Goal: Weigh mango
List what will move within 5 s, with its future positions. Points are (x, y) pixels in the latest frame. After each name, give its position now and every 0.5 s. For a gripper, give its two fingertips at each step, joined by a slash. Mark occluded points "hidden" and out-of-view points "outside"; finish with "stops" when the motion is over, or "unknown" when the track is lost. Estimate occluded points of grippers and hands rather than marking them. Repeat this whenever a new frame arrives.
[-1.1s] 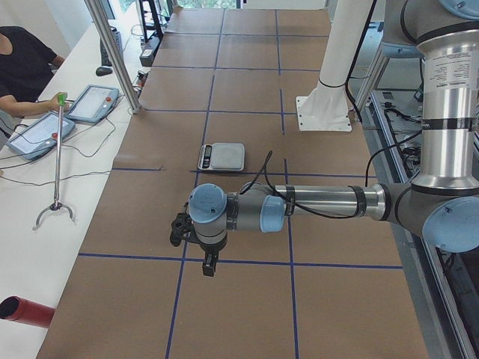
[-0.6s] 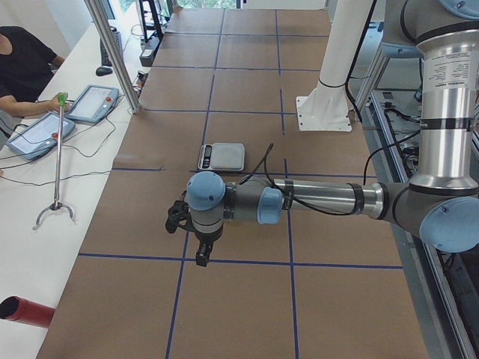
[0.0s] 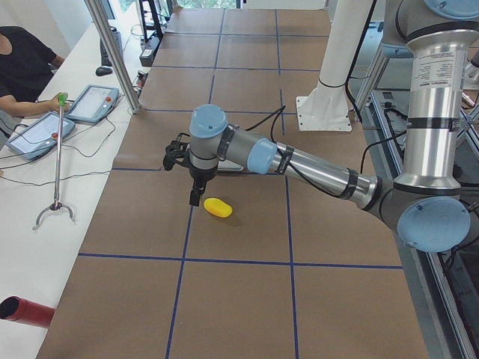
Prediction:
yellow mango: (218, 207) (218, 207) (218, 207) (218, 207) (218, 203) (218, 187) (218, 172) (220, 154) (222, 137) (223, 138) (224, 147)
black robot gripper: (194, 206)/(197, 197) (198, 208)/(201, 199) (203, 210)/(206, 201) (209, 215)/(212, 205) (214, 214)/(217, 203) (213, 198)/(218, 187) (214, 181)/(218, 172) (217, 163)/(220, 154) (221, 145)/(222, 137) (223, 146)/(223, 139) (223, 155)/(224, 147)

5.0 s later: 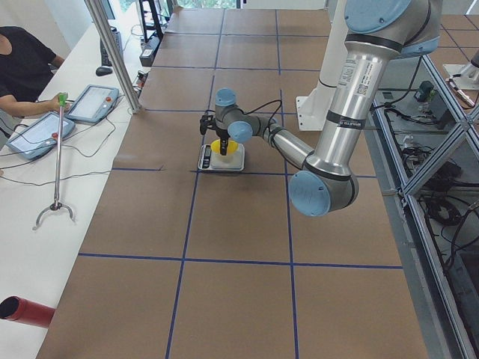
black robot gripper: (223, 155)/(224, 147) (218, 147)/(220, 139) (213, 138)/(215, 131) (197, 154)/(202, 146) (195, 190)/(200, 181) (206, 234)/(210, 224) (214, 267)/(217, 256) (216, 271)/(219, 261) stops

